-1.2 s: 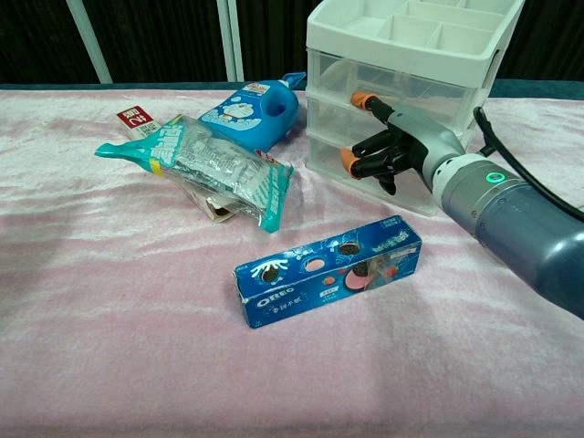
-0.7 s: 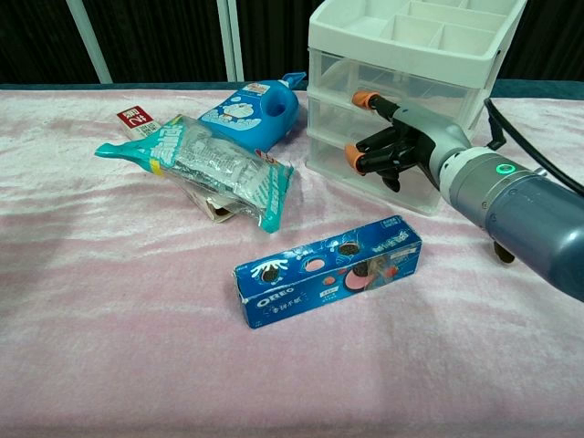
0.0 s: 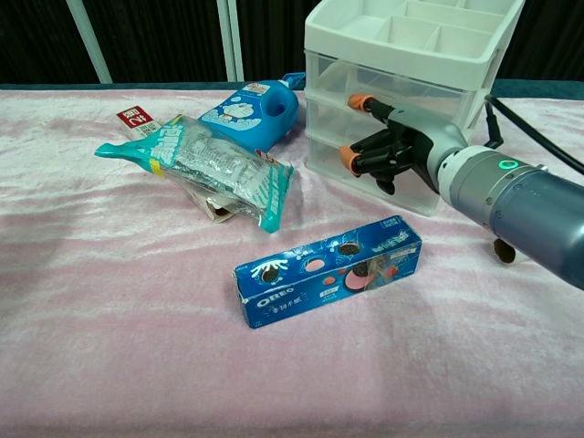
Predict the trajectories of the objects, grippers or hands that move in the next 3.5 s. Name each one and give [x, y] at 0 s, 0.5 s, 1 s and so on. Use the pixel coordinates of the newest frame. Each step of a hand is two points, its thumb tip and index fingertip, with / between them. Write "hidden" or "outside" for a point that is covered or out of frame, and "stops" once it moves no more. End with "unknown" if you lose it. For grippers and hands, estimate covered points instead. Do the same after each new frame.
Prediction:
clear plastic drawer: [402, 74] [395, 78] [381, 87] [368, 95] [365, 105] [369, 109] stops
five-fingered robot hand: [343, 149]/[351, 101] [334, 156]/[340, 108] [318, 170]/[322, 118] [303, 184]/[306, 127] [305, 199]/[306, 141] [329, 217]/[324, 161] [398, 239]/[384, 184] [520, 251]/[496, 195]

